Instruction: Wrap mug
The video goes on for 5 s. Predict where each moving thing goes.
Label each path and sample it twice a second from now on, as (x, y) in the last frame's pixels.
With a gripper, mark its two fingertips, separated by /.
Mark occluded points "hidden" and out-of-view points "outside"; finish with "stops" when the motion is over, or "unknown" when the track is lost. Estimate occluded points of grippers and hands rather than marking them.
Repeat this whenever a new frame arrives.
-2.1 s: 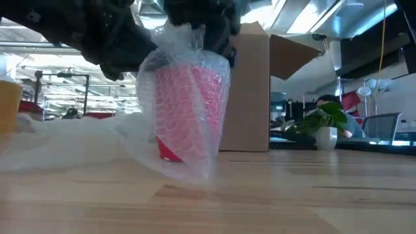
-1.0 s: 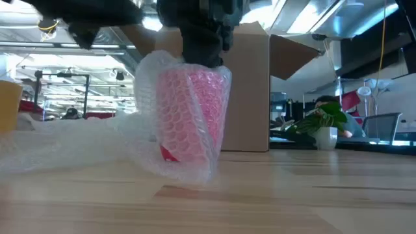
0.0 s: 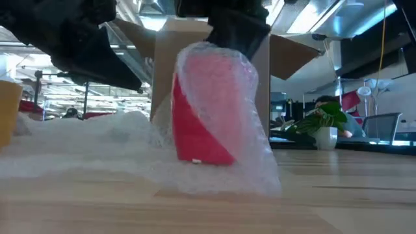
red mug: (211, 108) (208, 109) (208, 109) (209, 110) (210, 110) (213, 109) (222, 109) (237, 110) (268, 113) (299, 116) (299, 116)
bubble wrap sheet: (171, 137) (170, 138) (170, 138) (170, 137) (169, 136) (171, 135) (179, 135) (196, 134) (233, 134) (270, 133) (270, 133)
left gripper: (140, 88)/(81, 84) (133, 85)/(75, 86) (143, 66)/(86, 77) (164, 63)/(108, 81) (180, 61)/(126, 85) (177, 62)/(127, 86) (174, 64)/(121, 77) (141, 64)/(92, 68) (130, 77)/(80, 76) (118, 90)/(68, 83) (98, 118)/(73, 112)
right gripper: (219, 73)/(229, 74) (209, 49)/(200, 40) (200, 58)/(205, 57) (205, 66)/(212, 65) (209, 72)/(216, 71) (208, 66)/(210, 65) (217, 58)/(209, 56) (234, 77)/(242, 76) (263, 81)/(271, 80) (292, 86)/(300, 84) (304, 55)/(297, 43)

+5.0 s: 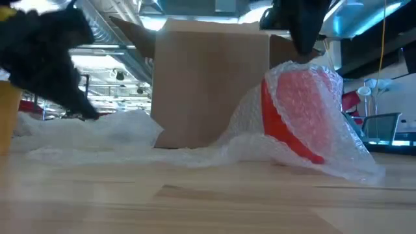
bubble wrap sheet: (270, 133) (270, 133) (270, 133) (270, 133) (270, 133) (270, 133) (267, 130) (270, 112) (276, 99) (287, 104) (290, 109)
bubble wrap sheet: (88, 132) (88, 132) (88, 132) (88, 132) (87, 132) (86, 132) (86, 132) (92, 130) (97, 129) (99, 131) (99, 131)
left gripper: (98, 118)/(73, 112) (98, 144)/(98, 105) (100, 142)/(102, 104) (104, 141)/(106, 104) (99, 150)/(101, 110) (103, 152)/(100, 121) (136, 140)/(129, 138) (196, 77)/(189, 79) (251, 24)/(245, 30) (285, 23)/(277, 31) (299, 46)/(292, 51)

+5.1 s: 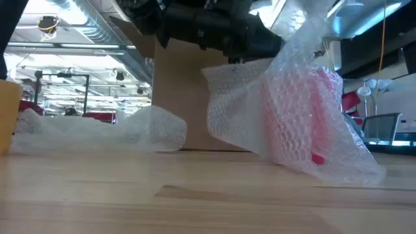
red mug: (299, 116) (299, 116) (303, 116) (317, 117) (335, 114) (341, 111) (346, 109) (342, 111) (345, 109) (344, 106) (338, 104)
bubble wrap sheet: (291, 110) (286, 113) (289, 115) (316, 112) (324, 100) (330, 97) (336, 93) (333, 91) (332, 95) (331, 100) (329, 102)
left gripper: (303, 52)/(296, 57) (287, 55)/(268, 63) (234, 42)/(185, 50) (207, 86)/(152, 95) (235, 56)/(178, 85) (252, 33)/(192, 71) (269, 11)/(207, 57) (265, 23)/(206, 64) (254, 52)/(195, 79) (235, 71)/(178, 87) (212, 83)/(160, 89)
right gripper: outside (290, 53)/(297, 53) (294, 82)/(302, 81) (304, 87)/(313, 87) (303, 73)/(312, 73) (307, 66)/(317, 66) (311, 59)/(321, 59) (312, 61)/(322, 61) (316, 65)/(325, 65) (319, 73)/(329, 73) (320, 80)/(330, 80)

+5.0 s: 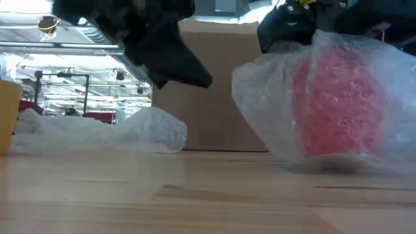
red mug: (339, 103) (316, 115) (302, 115) (302, 115) (305, 114) (309, 113) (313, 112) (317, 111) (320, 111) (333, 108) (342, 106)
bubble wrap sheet: (330, 101) (315, 109) (302, 104) (302, 104) (306, 105) (312, 107) (317, 109) (322, 107) (324, 107) (331, 103) (335, 101)
left gripper: (211, 84)/(159, 89) (225, 72)/(172, 92) (250, 56)/(194, 86) (272, 50)/(230, 68) (273, 50)/(229, 70) (268, 51)/(219, 77) (264, 51)/(208, 83) (263, 59)/(206, 92) (265, 61)/(208, 95) stops
right gripper: (321, 79)/(331, 79) (307, 88)/(317, 88) (292, 51)/(300, 49) outside outside outside (296, 75)/(306, 75) (293, 67)/(302, 66) (292, 65)/(301, 64) (301, 65)/(310, 64) (301, 58)/(310, 57)

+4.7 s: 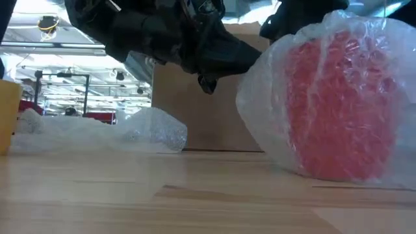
red mug: (343, 106) (342, 106) (342, 107) (297, 108) (252, 110) (239, 110) (239, 110) (238, 110) (237, 111) (240, 112) (252, 98)
bubble wrap sheet: (335, 101) (335, 101) (338, 101) (302, 109) (266, 116) (260, 122) (260, 122) (261, 122) (261, 123) (263, 123) (272, 101)
left gripper: (267, 60)/(210, 94) (267, 60)/(210, 94) (254, 45)/(203, 74) (233, 39)/(181, 75) (212, 32)/(159, 76) (200, 48)/(144, 86) (172, 64)/(125, 80) (161, 72)/(118, 81) (162, 70)/(117, 82) (163, 69)/(115, 83) (167, 67)/(118, 81)
right gripper: (307, 64)/(316, 64) (296, 54)/(306, 53) (307, 57)/(316, 56) (285, 67)/(295, 66) (263, 76)/(273, 76) (240, 59)/(252, 61) (228, 57)/(246, 58) (235, 58)/(252, 61) (232, 61)/(261, 62) (233, 66)/(267, 64) (247, 58)/(261, 55)

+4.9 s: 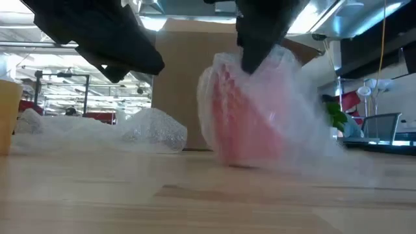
red mug: (252, 114) (250, 34) (237, 0) hidden (214, 29) hidden hidden hidden hidden hidden hidden
bubble wrap sheet: (274, 117) (261, 38) (240, 3) hidden (214, 23) hidden hidden hidden hidden hidden hidden
bubble wrap sheet: (99, 131) (99, 131) (99, 131) (99, 131) (98, 131) (94, 131) (90, 131) (88, 131) (86, 130) stops
cardboard box: (211, 88) (211, 88) (211, 88) (211, 88) (213, 88) (218, 86) (221, 84) (220, 83) (219, 81) (215, 82) (210, 83)
left gripper: (163, 69)/(115, 83) (184, 62)/(132, 77) (216, 80)/(161, 83) (215, 88)/(164, 102) (213, 97)/(165, 107) (209, 101)/(162, 111) (204, 103)/(158, 114) (199, 105)/(155, 115) (199, 105)/(156, 116) (194, 103)/(151, 114) (185, 101)/(143, 110)
right gripper: (248, 73)/(262, 69) (245, 1)/(255, 0) outside outside (212, 6)/(231, 9) (210, 38)/(226, 39) (209, 63)/(224, 63) (207, 62)/(229, 62) (209, 47)/(234, 46) (215, 31)/(232, 30) outside

